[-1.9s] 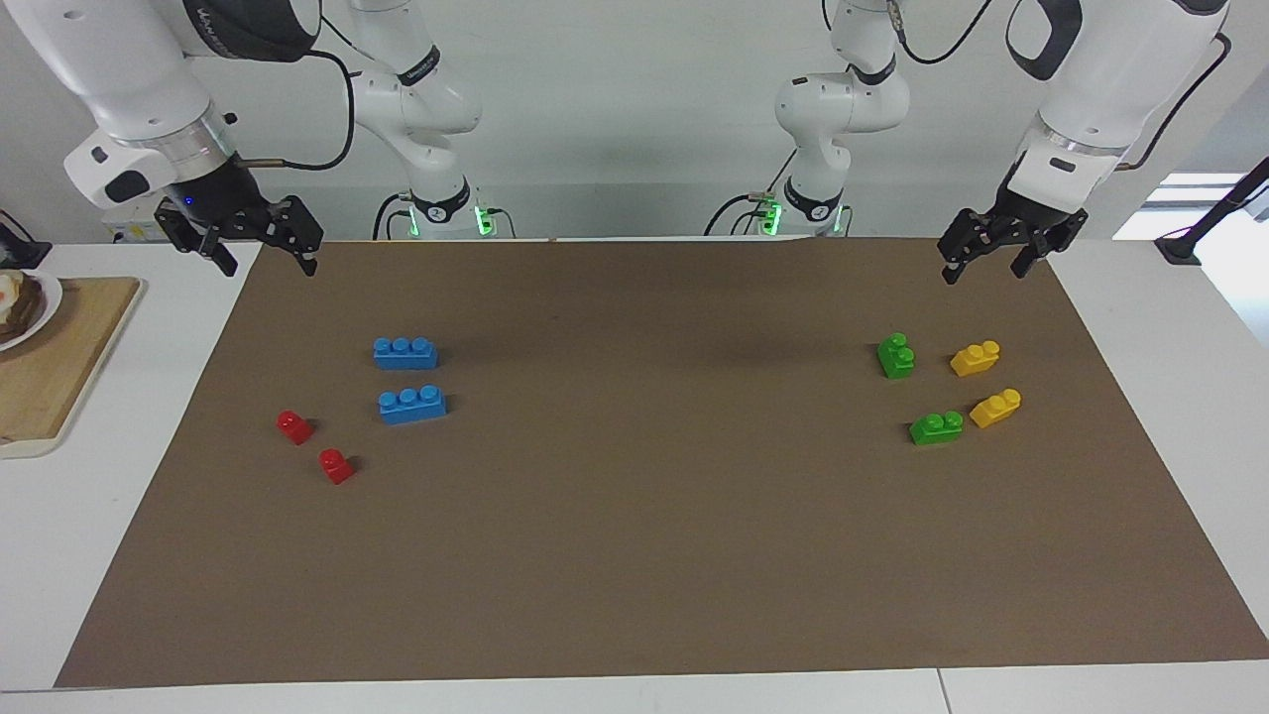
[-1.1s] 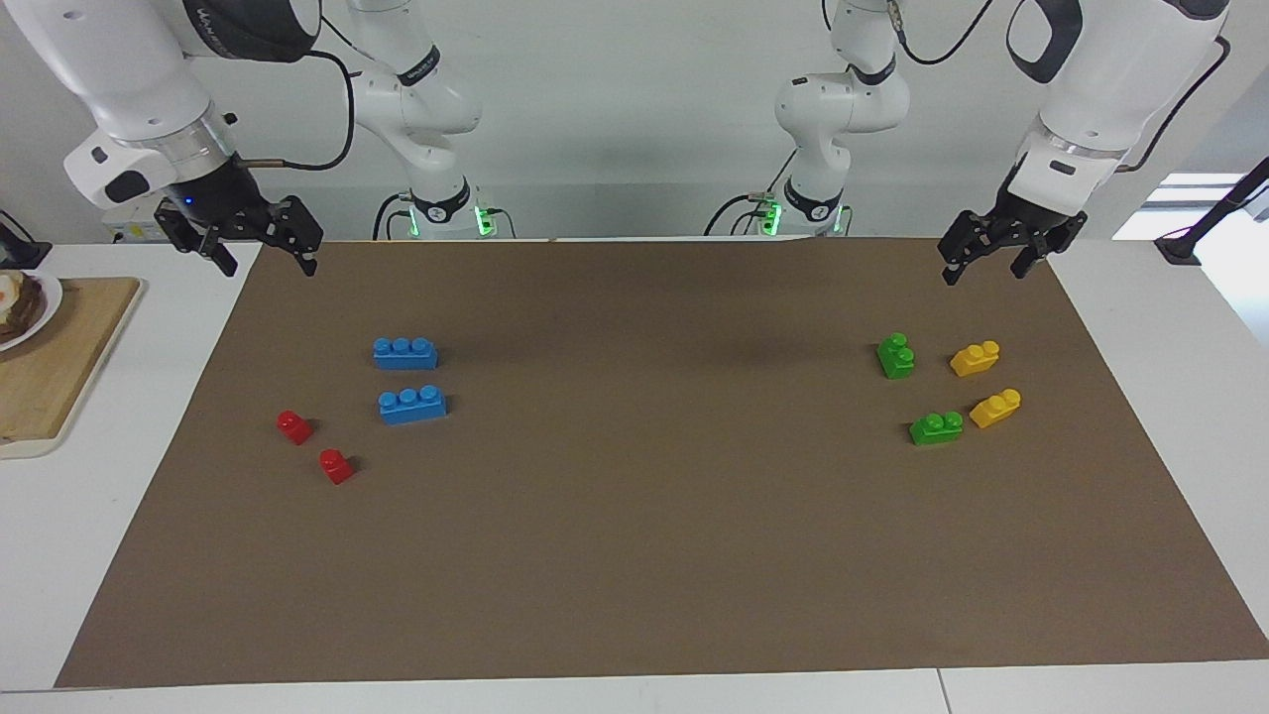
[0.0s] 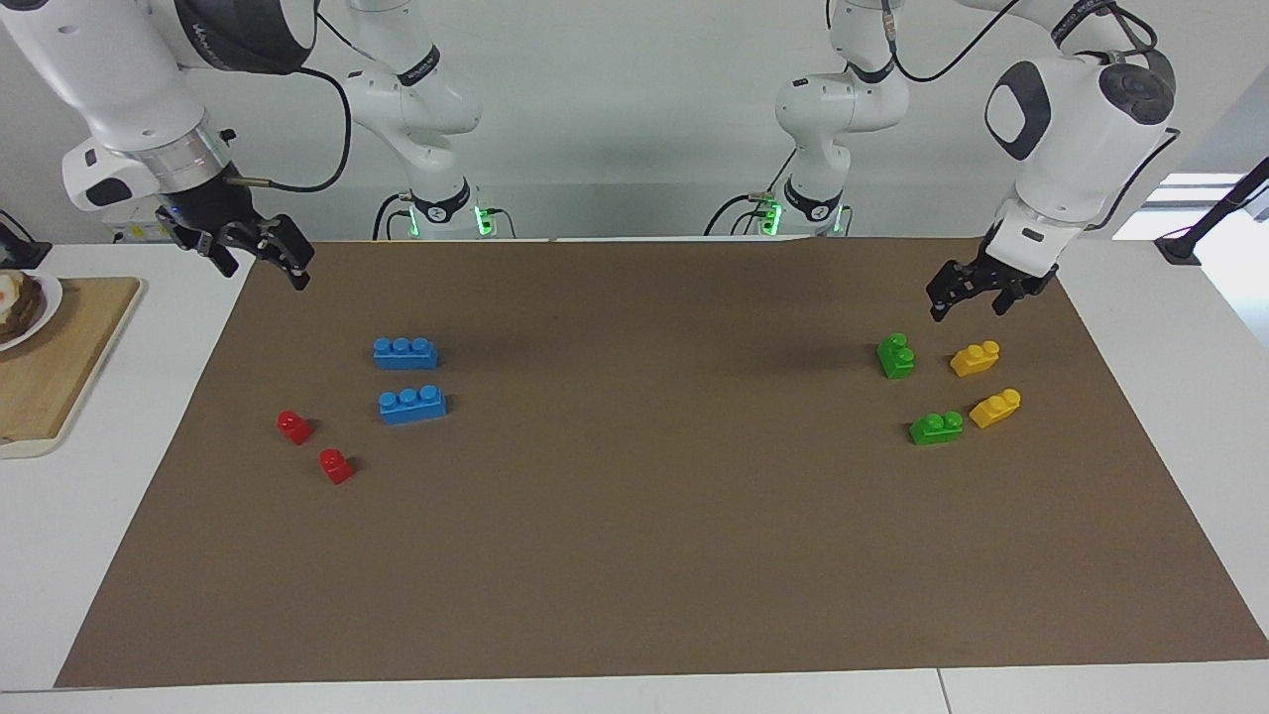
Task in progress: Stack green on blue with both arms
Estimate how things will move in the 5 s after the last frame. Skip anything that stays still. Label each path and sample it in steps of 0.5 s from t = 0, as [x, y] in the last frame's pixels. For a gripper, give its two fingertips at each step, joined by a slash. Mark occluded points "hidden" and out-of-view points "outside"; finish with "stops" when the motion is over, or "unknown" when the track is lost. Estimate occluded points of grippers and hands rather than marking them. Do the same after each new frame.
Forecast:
blue toy brick: [412, 405] [412, 405] [412, 405] [412, 405] [412, 405] [412, 405] [412, 405] [412, 405] [414, 406] [418, 392] [462, 371]
robot's left gripper: [942, 315]/[999, 309] [923, 328]/[975, 321] [904, 339]/[952, 329] [898, 350]/[944, 339] [889, 361]/[934, 350] [876, 361]/[922, 351] [873, 360]/[917, 351] stops
robot's right gripper: [233, 271]/[301, 282] [296, 276]/[326, 315] [316, 323]/[319, 372] [347, 342]/[350, 389] [357, 363]/[363, 409] [372, 378]/[380, 422] [383, 390]/[392, 433] [385, 396]/[394, 436] [395, 409]/[398, 425] [391, 392]/[395, 409] [495, 346]/[497, 365]

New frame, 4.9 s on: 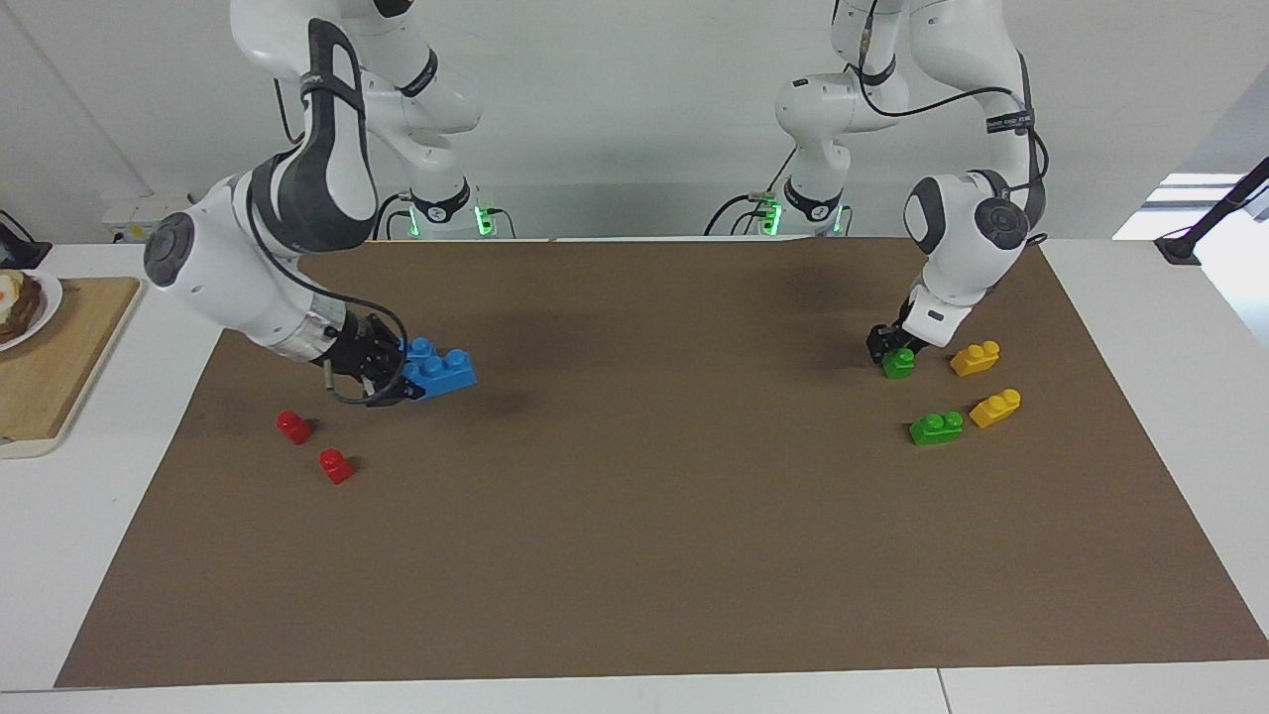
blue toy brick: [442, 373] [552, 362] [614, 359] [633, 362] [640, 364] stops
green toy brick: [896, 357] [906, 353] [920, 345] [915, 339] [888, 338] [845, 339] [778, 337] [741, 334] [694, 342] [671, 349] [658, 354]
robot's left gripper: [878, 360]/[909, 353] [886, 359]/[903, 355] [917, 344]/[934, 339] [908, 343]/[923, 334] [873, 346]/[882, 333] [830, 352]/[831, 336] [773, 348]/[769, 332] [733, 344]/[728, 328] [691, 352]/[684, 336] [664, 360]/[657, 345] [661, 366]/[655, 350]
robot's right gripper: [474, 355]/[477, 374] [562, 343]/[564, 361] [588, 359]/[588, 375] [616, 359]/[616, 375] [621, 361]/[622, 377] [626, 365]/[627, 380] stops

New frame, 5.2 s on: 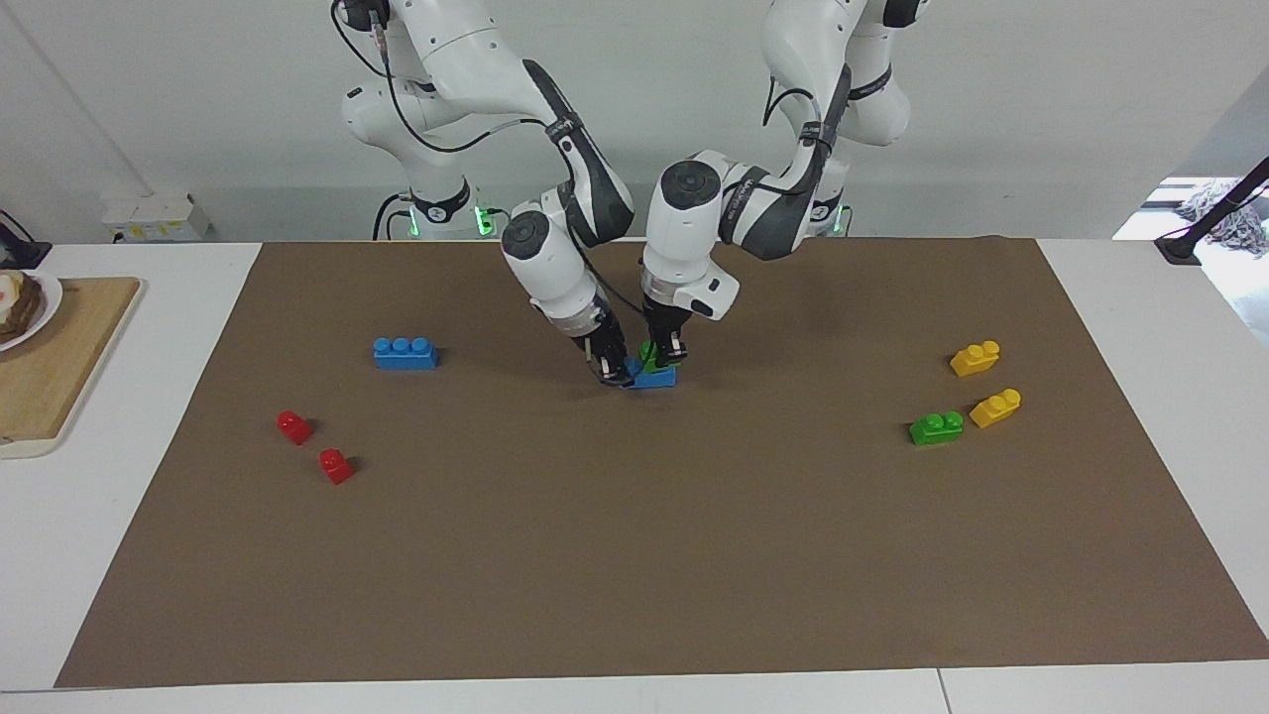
robot's left gripper: [661, 366]/[655, 351] [659, 368]/[654, 352] [658, 368]/[654, 352] [658, 367]/[654, 351] [657, 370]/[654, 354] [687, 379]/[677, 348] [778, 355]/[763, 309] [817, 329]/[819, 283] [880, 302]/[896, 261] [919, 285]/[955, 257] [907, 286]/[953, 263]
robot's right gripper: [628, 369]/[629, 384] [628, 369]/[629, 384] [628, 369]/[629, 384] [628, 369]/[629, 384] [628, 369]/[630, 384] [628, 369]/[629, 384] [605, 368]/[602, 405] [559, 349]/[553, 399] [480, 328]/[491, 370] [369, 289]/[420, 308] [303, 266]/[373, 266]

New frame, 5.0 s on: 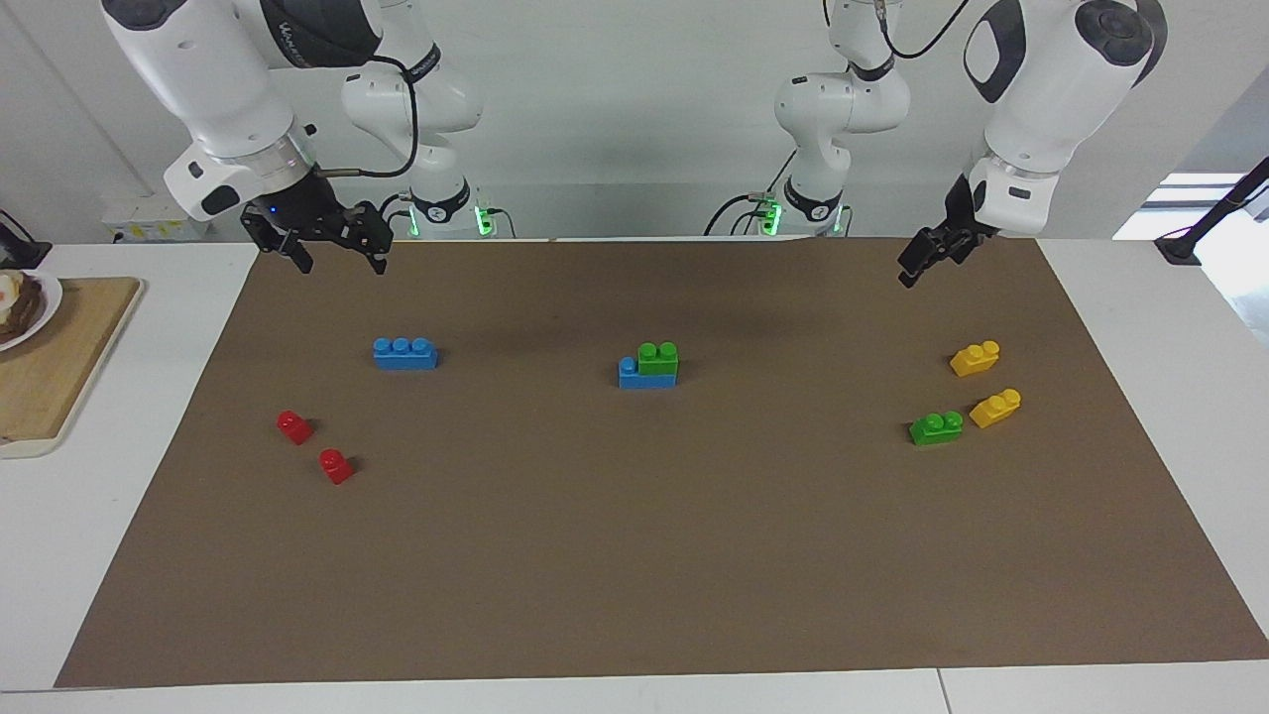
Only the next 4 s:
robot's left gripper: [908, 284]/[953, 262] [918, 290]/[970, 273] [920, 287]/[977, 276] [921, 283]/[979, 274] [926, 275]/[985, 267] [925, 278]/[984, 270] [928, 271]/[987, 263] [933, 262]/[993, 254] [941, 263]/[1001, 254]
robot's right gripper: [305, 267]/[374, 266] [288, 261]/[360, 258] [282, 261]/[354, 259] [276, 266]/[349, 264] stops

